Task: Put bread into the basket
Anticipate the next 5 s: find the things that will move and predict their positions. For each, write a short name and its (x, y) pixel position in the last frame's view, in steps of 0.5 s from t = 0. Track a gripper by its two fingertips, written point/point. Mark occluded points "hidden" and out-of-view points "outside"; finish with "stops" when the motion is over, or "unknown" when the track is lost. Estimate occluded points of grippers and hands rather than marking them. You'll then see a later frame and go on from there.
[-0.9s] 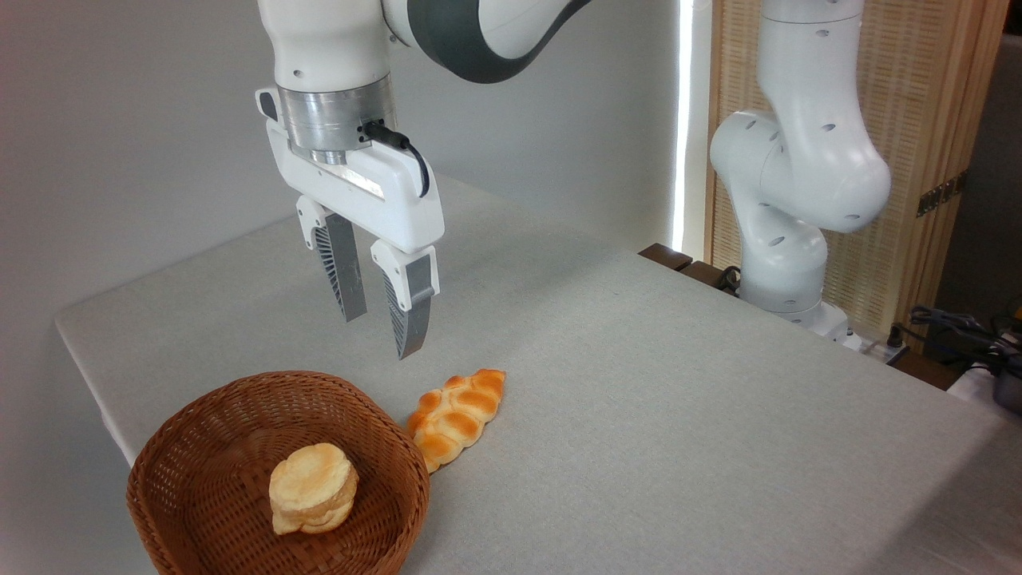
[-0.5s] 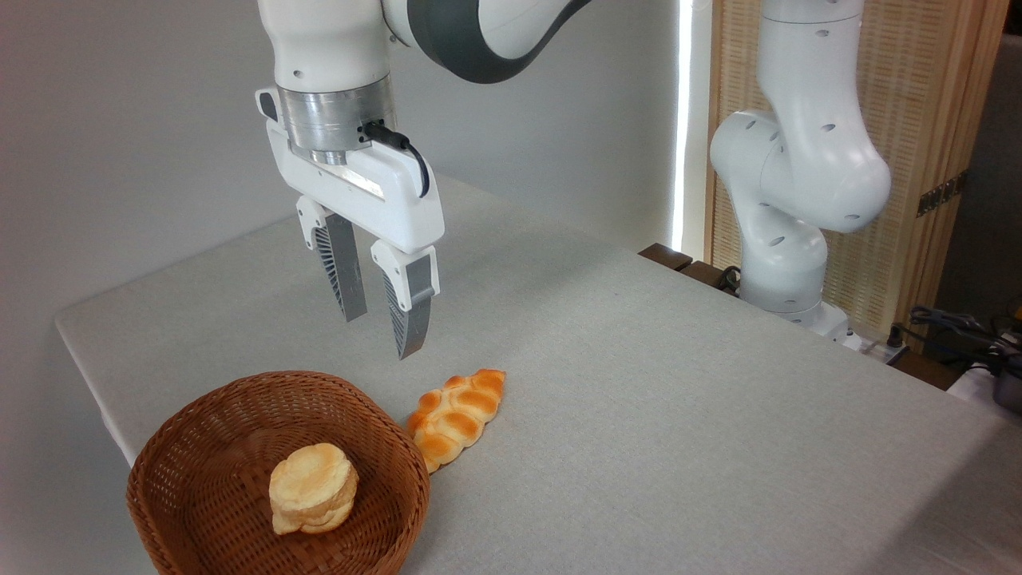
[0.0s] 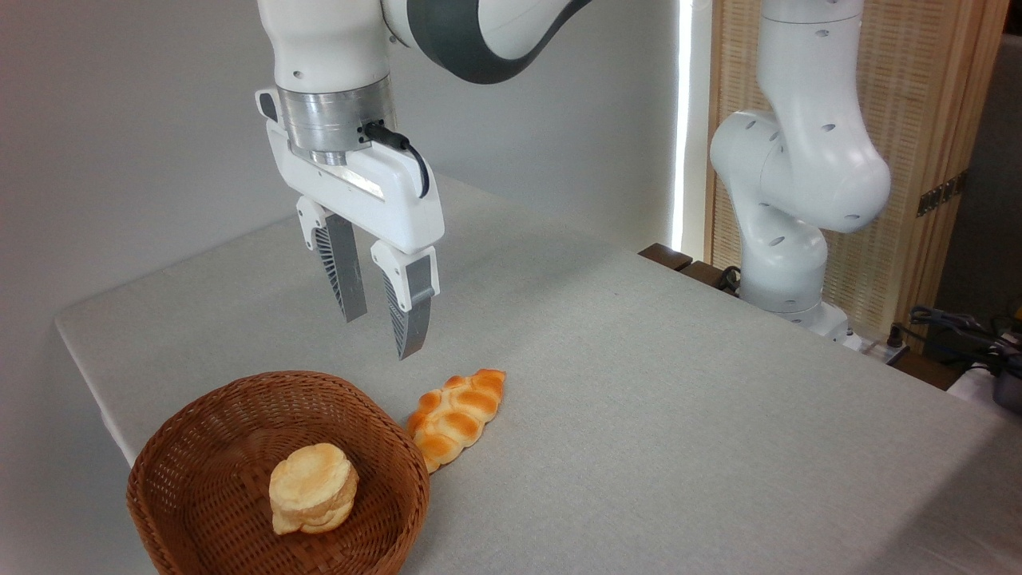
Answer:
braided golden bread loaf: (453, 420) (453, 420) (453, 420) (453, 420) (453, 420) (453, 420) (455, 420) (457, 418) (462, 414) (459, 360) (409, 330)
white robot gripper with grey fingers: (356, 318)/(409, 355) (356, 318)/(409, 355) (379, 322)/(431, 359) (426, 339)/(481, 374) (423, 379)/(476, 414) (423, 393)/(474, 428) (428, 401)/(481, 434) (433, 404)/(474, 433) (444, 401)/(482, 425) (441, 344)/(475, 367) (396, 312)/(426, 335)

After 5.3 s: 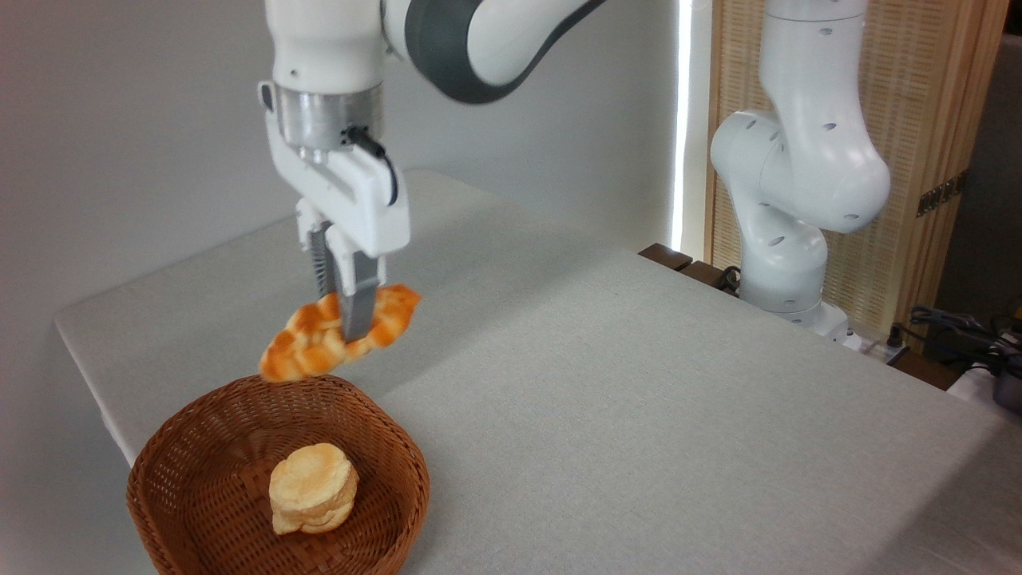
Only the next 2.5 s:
braided golden bread loaf: (338, 334) (261, 372) (244, 431) (252, 463) stops
white robot gripper with grey fingers: (331, 316)/(358, 339) (258, 354)/(283, 379) (227, 358)/(264, 399) (265, 344)/(313, 391) (336, 330)/(387, 370) (378, 321)/(431, 358)

